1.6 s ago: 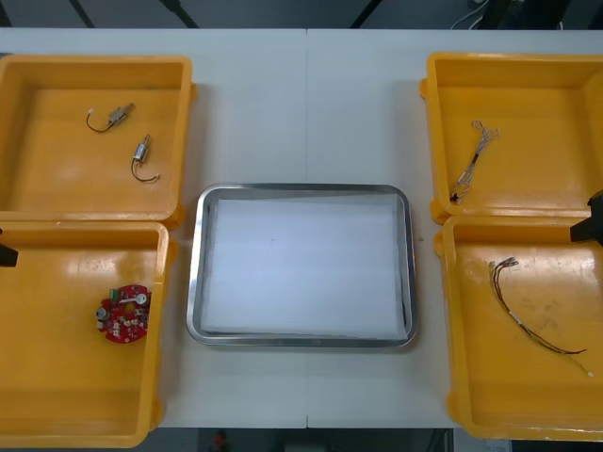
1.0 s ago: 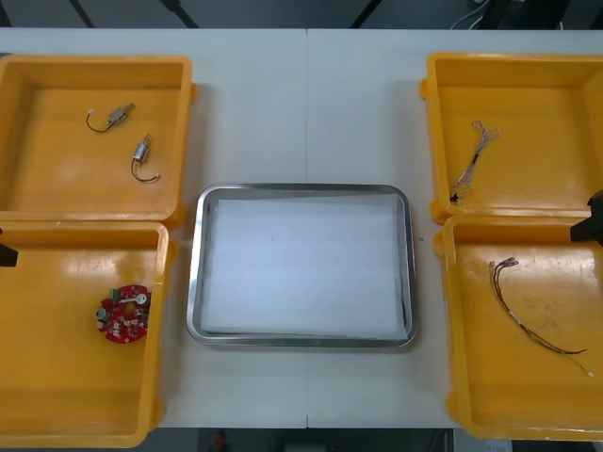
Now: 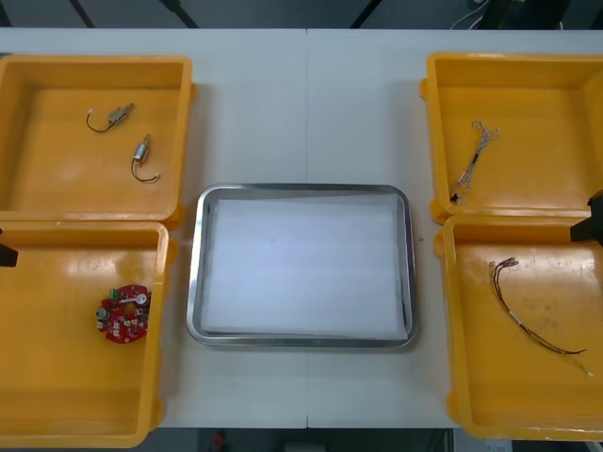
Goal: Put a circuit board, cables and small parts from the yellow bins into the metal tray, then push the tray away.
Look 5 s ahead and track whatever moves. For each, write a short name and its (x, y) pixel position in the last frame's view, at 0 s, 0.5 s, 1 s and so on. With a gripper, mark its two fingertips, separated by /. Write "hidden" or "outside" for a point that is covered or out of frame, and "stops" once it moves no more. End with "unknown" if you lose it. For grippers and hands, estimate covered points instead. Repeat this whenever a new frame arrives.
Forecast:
multicoloured wire harness: (528, 318) (528, 318) (528, 318) (528, 318) (528, 318) (528, 318) (528, 318) (528, 318) (530, 318) (538, 309) (555, 294)
robot's left gripper: (14, 260)/outside (14, 260)/outside (14, 260)/outside (11, 262)/outside (14, 253)/outside (23, 251)/outside (53, 285)/(39, 255) (73, 311)/(64, 280) (86, 306)/(76, 275) (96, 320)/(90, 288) (106, 318)/(100, 287)
robot's right gripper: (571, 237)/outside (571, 237)/outside (571, 237)/outside (571, 233)/outside (564, 271)/(592, 257) (536, 306)/(557, 286) (514, 325)/(532, 304) (507, 334)/(524, 313) (519, 324)/(520, 321) (523, 322)/(523, 321) (553, 290)/(553, 289)

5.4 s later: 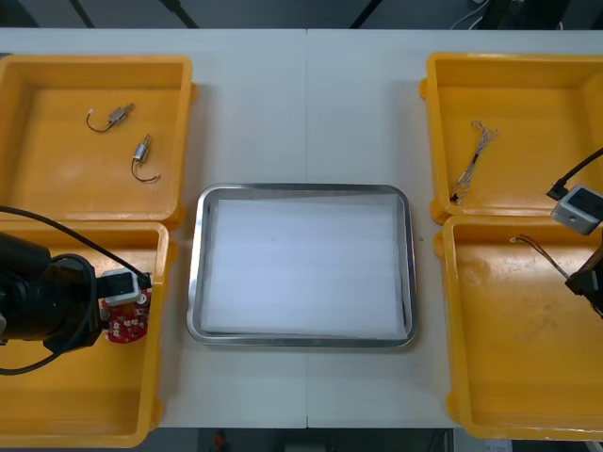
red circuit board: (123, 314) (123, 314) (123, 314) (123, 314) (123, 321) (122, 325) (112, 311) (78, 286) (53, 260) (77, 237) (162, 240)
multicoloured wire harness: (572, 279) (582, 267) (568, 249) (552, 244) stops
robot's left gripper: (108, 324)/(104, 293) (107, 327)/(103, 296) (110, 329)/(106, 298) (112, 332)/(108, 302) (110, 321)/(109, 311) (111, 312)/(110, 302) (94, 306)/(93, 296) (57, 284)/(55, 274) (13, 258)/(10, 248) (42, 245)/(33, 237) (138, 254)/(127, 249)
robot's right gripper: (568, 285)/(569, 285) (583, 273)/(583, 272) (568, 254)/(568, 253) (549, 247)/(550, 247) stops

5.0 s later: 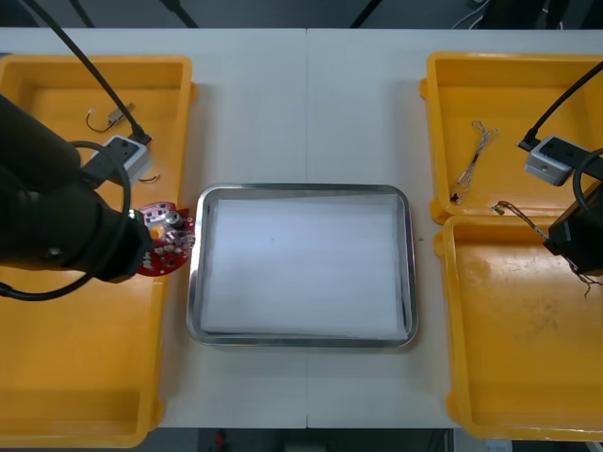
red circuit board: (157, 239) (222, 247) (240, 262) (246, 279) (246, 291) stops
multicoloured wire harness: (549, 244) (549, 244) (549, 244) (549, 244) (549, 244) (549, 244) (549, 244) (545, 247) (535, 253) (486, 256) (406, 272)
robot's left gripper: (132, 252)/(121, 247) (198, 256)/(189, 250) (218, 270)/(209, 264) (225, 287)/(217, 281) (225, 298)/(216, 292) (229, 303)/(221, 297) (236, 306)/(216, 291) (247, 301)/(221, 281) (199, 229)/(166, 212) (112, 134)/(72, 130) (65, 73)/(27, 64)
robot's right gripper: (548, 247)/(548, 246) (547, 247)/(548, 246) (547, 247)/(548, 246) (547, 247)/(548, 246) (547, 247)/(548, 246) (547, 247)/(548, 246) (547, 247)/(548, 246) (547, 247)/(548, 246) (542, 253)/(542, 253) (481, 256)/(481, 255) (407, 275)/(407, 274)

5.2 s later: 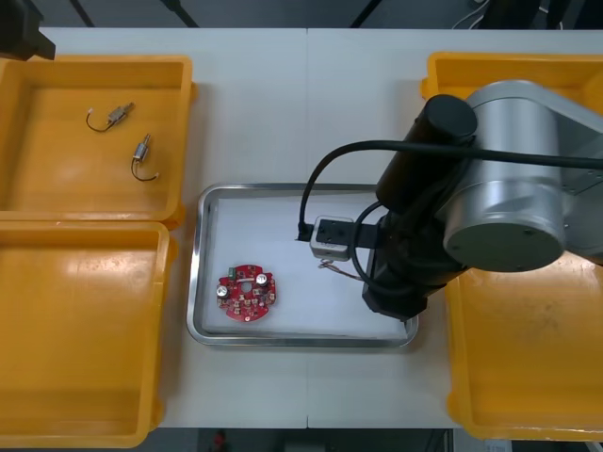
multicoloured wire harness: (373, 282) (347, 303) (340, 311) stops
small metal solenoid with wire: (112, 118) (112, 118) (112, 118) (112, 118) (112, 118) (112, 118) (112, 118) (111, 117) (108, 116) (109, 120) (88, 108)
robot's left gripper: (52, 55)/(14, 49) (30, 45)/outside (87, 71)/(60, 53) (106, 101)/(85, 80) (119, 115)/(98, 95) (125, 122)/(105, 103) (131, 124)/(111, 106) (128, 123)/(108, 105) (120, 119)/(114, 114) (123, 123)/(117, 119) (107, 116)/(100, 111)
robot's right gripper: (376, 284)/(376, 283) (343, 305)/(343, 304) (337, 315)/(337, 305) (347, 321)/(345, 289) (359, 265)/(369, 234) (413, 229)/(438, 210) (472, 188)/(508, 189) (503, 153)/(536, 162) (497, 150)/(528, 159) (474, 153)/(502, 163) (465, 162)/(492, 172)

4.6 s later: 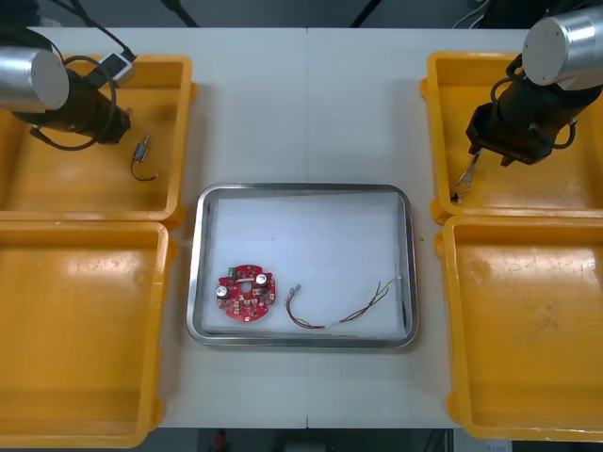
small metal solenoid with wire: (109, 121) (83, 105) (68, 94) (78, 102) (102, 124) (146, 157) (193, 181) (213, 211) (225, 231) (228, 237) (228, 237)
twisted black-and-white cable: (475, 161) (475, 161) (475, 161) (472, 162) (477, 156) (499, 139) (519, 129) (516, 143) (512, 157) stops
robot's left gripper: (126, 126)/(119, 121) (98, 108)/(92, 103) (80, 98)/(73, 93) (95, 103)/(86, 100) (105, 126)/(94, 124) (160, 155)/(149, 154) (199, 185)/(188, 184) (235, 209)/(226, 208) (241, 222)/(231, 220) (244, 228)/(236, 226) (257, 228)/(227, 222)
robot's right gripper: (472, 154)/(499, 165) (465, 164)/(491, 174) (459, 164)/(485, 175) (457, 165)/(479, 174) (467, 168)/(468, 169) (504, 141)/(505, 141) (521, 136)/(522, 135) (523, 143)/(524, 143) (521, 164)/(522, 163) stops

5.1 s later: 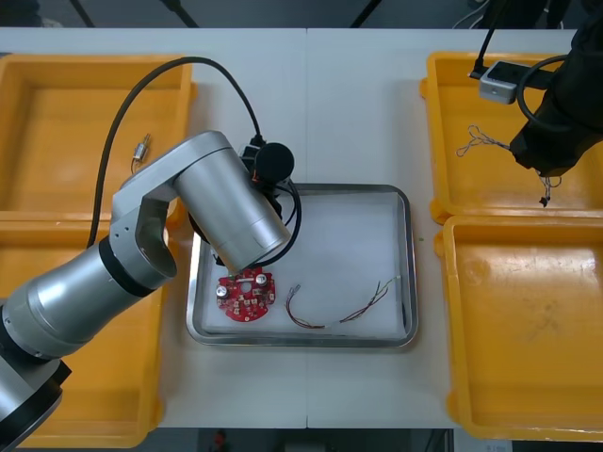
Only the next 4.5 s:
twisted black-and-white cable: (514, 158) (514, 160) (479, 170) (399, 206) (361, 221) (356, 224) (351, 226) stops
robot's left gripper: (257, 228)/(228, 221) (244, 214)/(211, 207) (180, 153)/(145, 145) (124, 106)/(92, 106) (108, 99)/(75, 97) (121, 122)/(90, 117) (150, 144)/(122, 138) (152, 152)/(125, 146) (153, 157)/(137, 154) (149, 155)/(142, 153)
robot's right gripper: (522, 164)/(522, 163) (522, 166)/(522, 165) (484, 175)/(485, 175) (401, 215)/(402, 214) (369, 221)/(369, 220) (351, 222)/(351, 221) (350, 243)/(349, 216) (361, 224)/(366, 196) (392, 195)/(408, 170) (457, 183)/(487, 168)

